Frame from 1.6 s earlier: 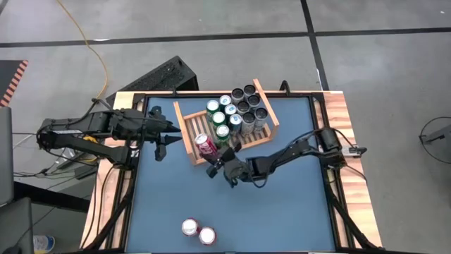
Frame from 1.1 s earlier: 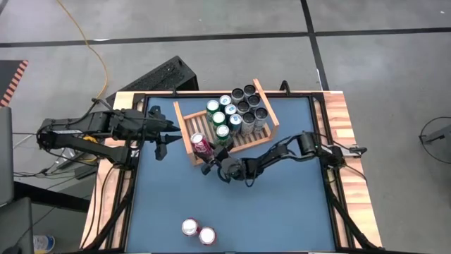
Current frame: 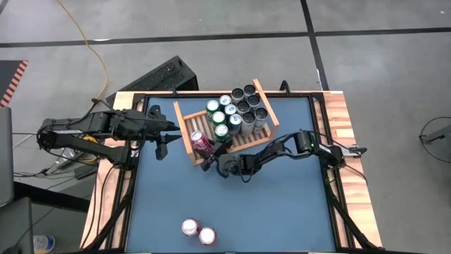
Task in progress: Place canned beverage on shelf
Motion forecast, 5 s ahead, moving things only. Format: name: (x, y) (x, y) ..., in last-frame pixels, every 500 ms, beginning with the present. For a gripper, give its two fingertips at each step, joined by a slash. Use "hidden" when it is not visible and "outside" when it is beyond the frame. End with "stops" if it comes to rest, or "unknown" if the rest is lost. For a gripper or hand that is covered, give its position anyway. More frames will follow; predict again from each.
red soda can: (202, 143) (200, 145) (199, 147) (199, 147) (199, 147) (199, 147) (199, 147) (199, 147) (199, 147) (199, 140) (198, 131)
robot's left gripper: (181, 129)/(182, 136) (181, 129)/(182, 136) (180, 132)/(181, 138) (190, 142)/(190, 143) (179, 134)/(179, 136) (174, 128)/(174, 129) stops
robot's right gripper: (201, 147)/(207, 141) (200, 157)/(207, 149) (204, 165)/(211, 157) (215, 162)/(222, 152) (211, 147)/(211, 135) (204, 153)/(201, 136) (199, 150)/(196, 134) (198, 151)/(195, 136) (198, 150)/(197, 138) (198, 147)/(197, 138) (199, 133)/(196, 124)

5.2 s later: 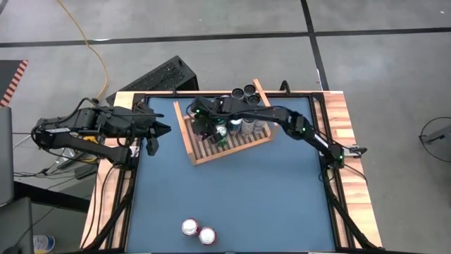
robot's left gripper: (171, 128)/(172, 129) (171, 124)/(171, 125) (170, 122)/(170, 122) (170, 120)/(170, 121) (169, 120)/(170, 121) (169, 120)/(170, 121) (170, 123)/(170, 124) (170, 123)/(171, 124) (175, 126)/(175, 126) (188, 130)/(188, 130) (201, 129)/(201, 129)
robot's right gripper: (200, 132)/(196, 124) (200, 126)/(195, 118) (200, 127)/(195, 118) (201, 126)/(196, 115) (201, 118)/(197, 107) (199, 131)/(199, 131) (206, 134)/(206, 134) (213, 128)/(213, 128) (212, 126)/(212, 126) (219, 114)/(219, 114) (246, 99)/(246, 99)

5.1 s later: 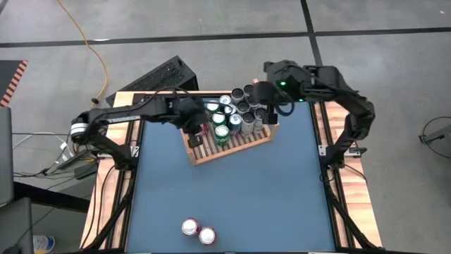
robot's left gripper: (202, 130)/(202, 130) (202, 132)/(202, 132) (204, 129)/(204, 129) (204, 123)/(204, 123) (205, 124)/(205, 124) (207, 130)/(207, 130) (207, 127)/(207, 127) (206, 124)/(206, 124) (207, 125)/(207, 125) (199, 117)/(199, 117) (164, 120)/(165, 123)
robot's right gripper: (250, 96)/(250, 96) (257, 94)/(257, 94) (258, 95)/(258, 95) (258, 95)/(258, 95) (258, 95)/(258, 95) (258, 95)/(258, 95) (259, 96)/(259, 96) (259, 96)/(259, 96) (259, 96)/(259, 96) (246, 123)/(246, 122) (209, 189)/(207, 174)

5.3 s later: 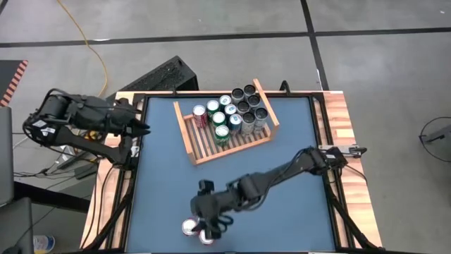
red soda can: (207, 235) (207, 235) (207, 235) (207, 234) (209, 231) (209, 229) hidden (202, 146) (205, 139) (208, 140) (209, 141)
robot's right gripper: (193, 223)/(192, 206) (199, 234)/(200, 217) (202, 240)/(205, 224) (207, 237)/(211, 223) (207, 228)/(210, 219) (210, 216)/(212, 206) (209, 172)/(208, 163) (205, 146)/(202, 138) (206, 139)/(202, 132) (209, 141)/(204, 135) (211, 145)/(205, 139)

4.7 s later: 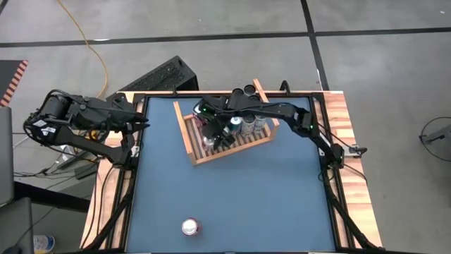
robot's left gripper: (150, 121)/(150, 125) (149, 120)/(150, 124) (149, 120)/(150, 124) (149, 120)/(150, 124) (151, 123)/(152, 126) (158, 129)/(158, 131) (199, 146)/(199, 146) (208, 149)/(208, 149) (203, 149)/(203, 149) (206, 145)/(206, 145) (211, 140)/(211, 140)
robot's right gripper: (210, 143)/(204, 138) (211, 144)/(205, 137) (209, 145)/(202, 136) (209, 140)/(202, 130) (203, 131)/(197, 119) (201, 144)/(201, 143) (238, 123)/(238, 123) (254, 127)/(254, 127) stops

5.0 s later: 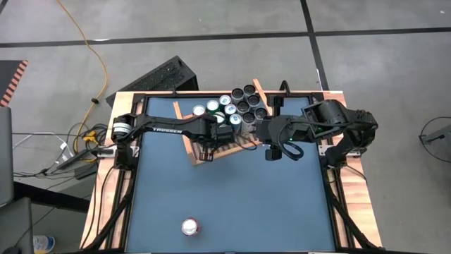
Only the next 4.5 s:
robot's left gripper: (211, 140)/(211, 140) (210, 138)/(210, 138) (203, 144)/(203, 144) (203, 143)/(203, 143) (207, 138)/(207, 138) (210, 137)/(210, 137) (212, 144)/(212, 144) (176, 166)/(176, 168) (164, 228)/(157, 242) (182, 226)/(177, 240)
robot's right gripper: (253, 125)/(253, 125) (253, 125)/(253, 125) (253, 125)/(253, 125) (253, 126)/(253, 126) (253, 125)/(253, 125) (253, 125)/(253, 125) (253, 129)/(253, 129) (253, 140)/(253, 137) (248, 152)/(247, 141) (239, 166)/(238, 155)

